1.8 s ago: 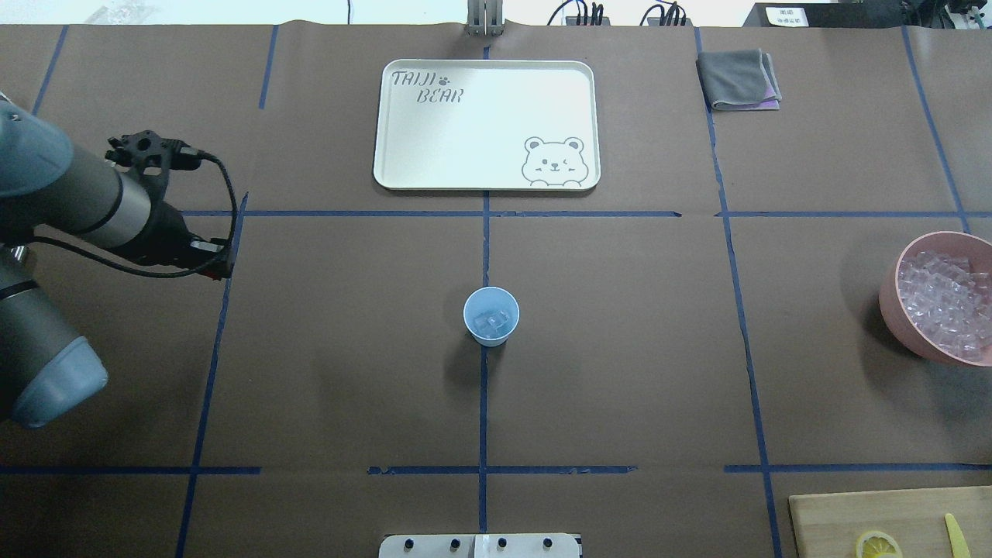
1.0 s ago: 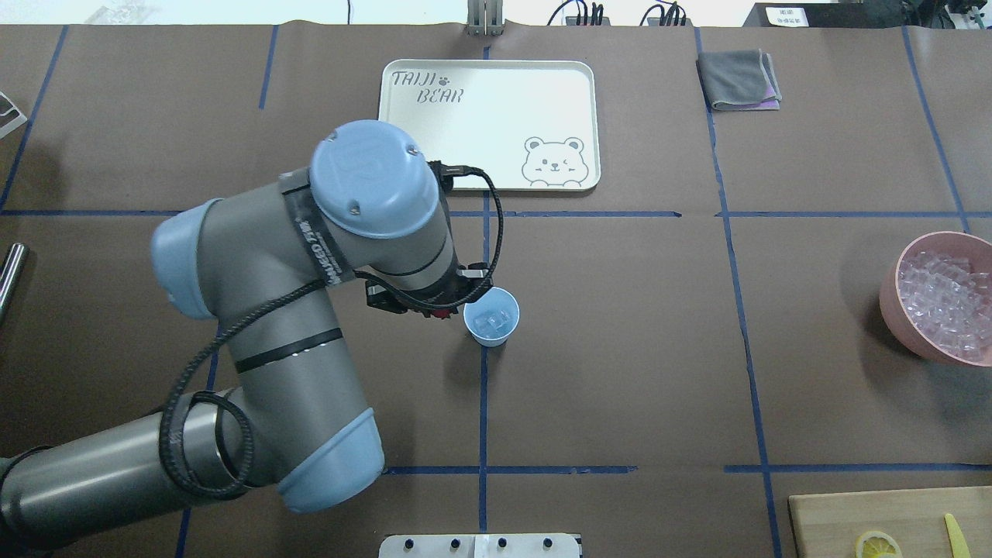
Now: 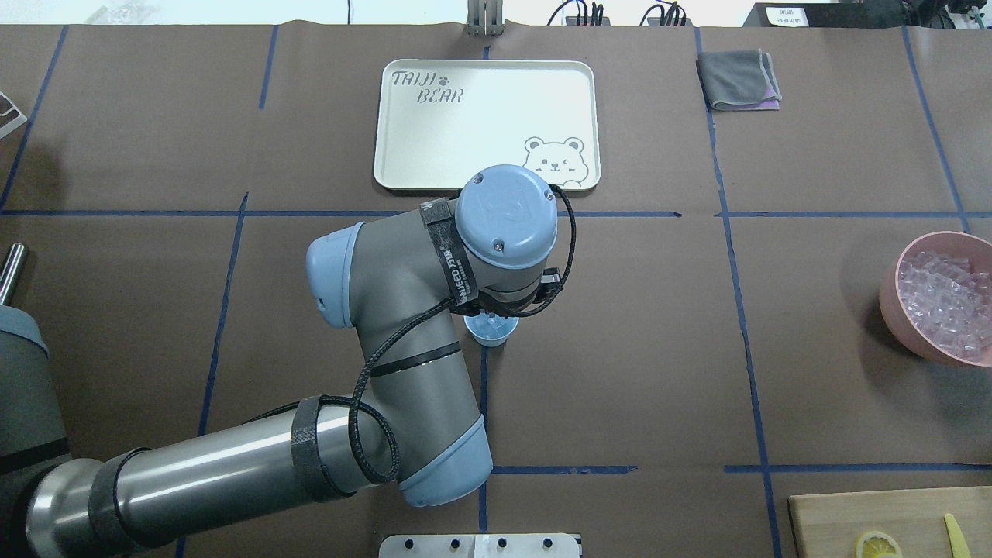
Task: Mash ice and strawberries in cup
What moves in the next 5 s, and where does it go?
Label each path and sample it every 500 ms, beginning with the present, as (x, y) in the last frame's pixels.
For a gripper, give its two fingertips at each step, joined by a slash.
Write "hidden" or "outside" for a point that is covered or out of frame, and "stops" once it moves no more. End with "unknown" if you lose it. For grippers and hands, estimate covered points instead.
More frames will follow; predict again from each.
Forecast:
robot's left gripper: (492, 309)/(513, 305) (475, 310)/(510, 304) (435, 306)/(498, 300) (288, 268)/(353, 274) (78, 209)/(144, 225) outside/(10, 232) outside outside/(2, 255) outside/(21, 270) outside/(29, 279) outside/(26, 282)

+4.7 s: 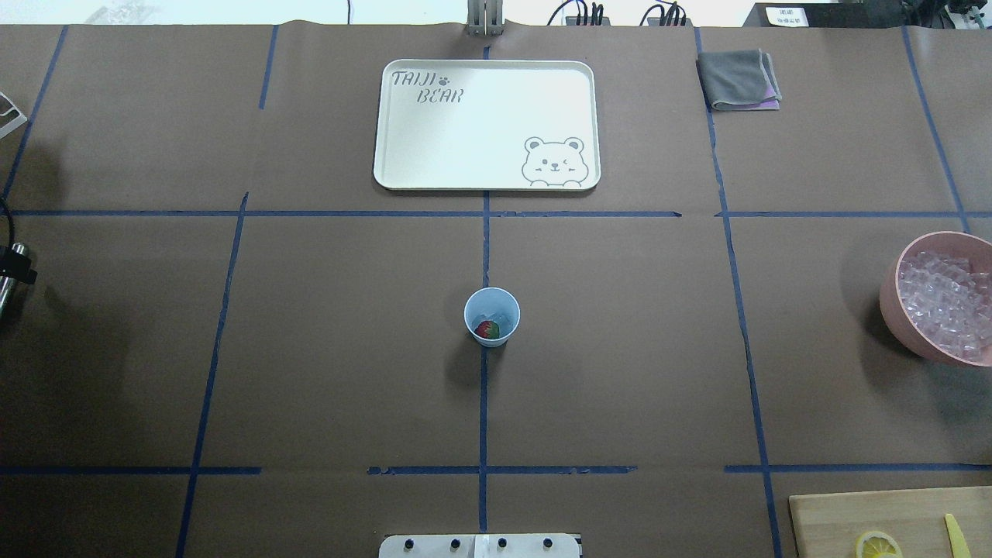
steel muddler with black tip: (3, 296) (8, 295) (40, 261) (90, 206) (172, 152) (256, 99) (348, 133) (439, 217) (462, 242) (485, 267) (491, 287)
robot's left gripper: outside/(29, 281) (4, 280)/(21, 281) (31, 252)/(47, 254) (106, 172)/(118, 180) (176, 109)/(186, 121) (283, 68)/(291, 85) (382, 123)/(388, 143) (468, 215)/(475, 237) (490, 230)/(499, 250) (489, 242)/(498, 261) (491, 266)/(500, 284)

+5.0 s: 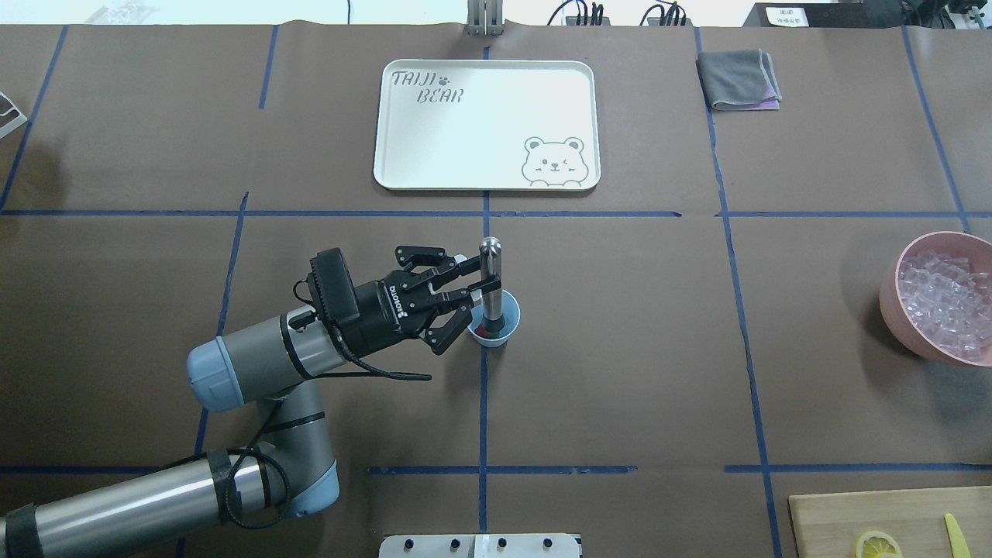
steel muddler with black tip: (491, 287) (489, 289) (494, 268) (491, 244) (473, 228) (418, 224) (322, 218) (227, 211) (123, 230) (17, 256) hidden
robot's left gripper: (491, 266)/(500, 284) (492, 268)/(501, 286) (496, 243)/(505, 261) (506, 213)/(517, 231) (476, 196)/(488, 212) (444, 207)/(457, 222) (374, 215)/(386, 230) (257, 184)/(270, 199) (112, 172)/(132, 181) (6, 220)/(29, 223) outside

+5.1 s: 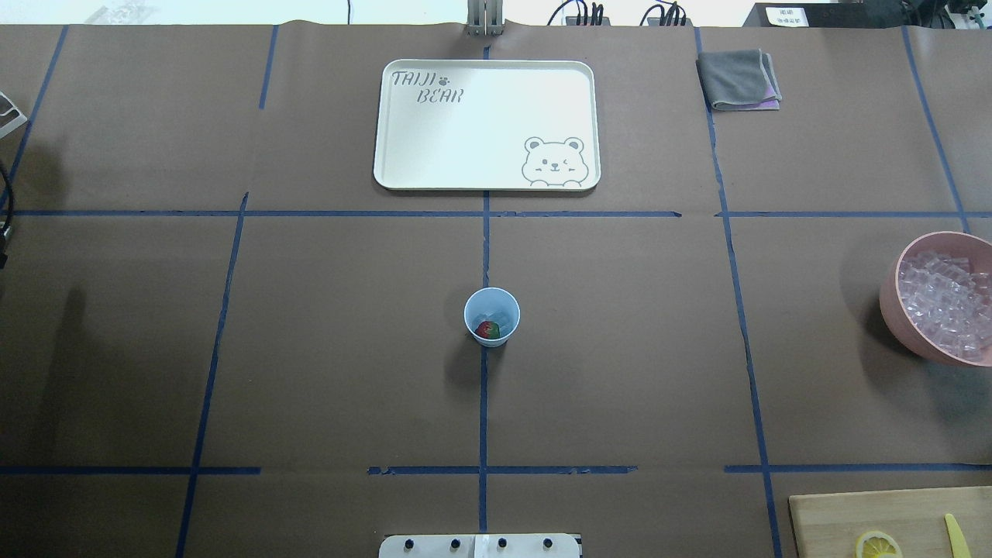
robot's left gripper: outside outside outside/(7, 274) outside/(27, 270) outside outside outside outside outside stops

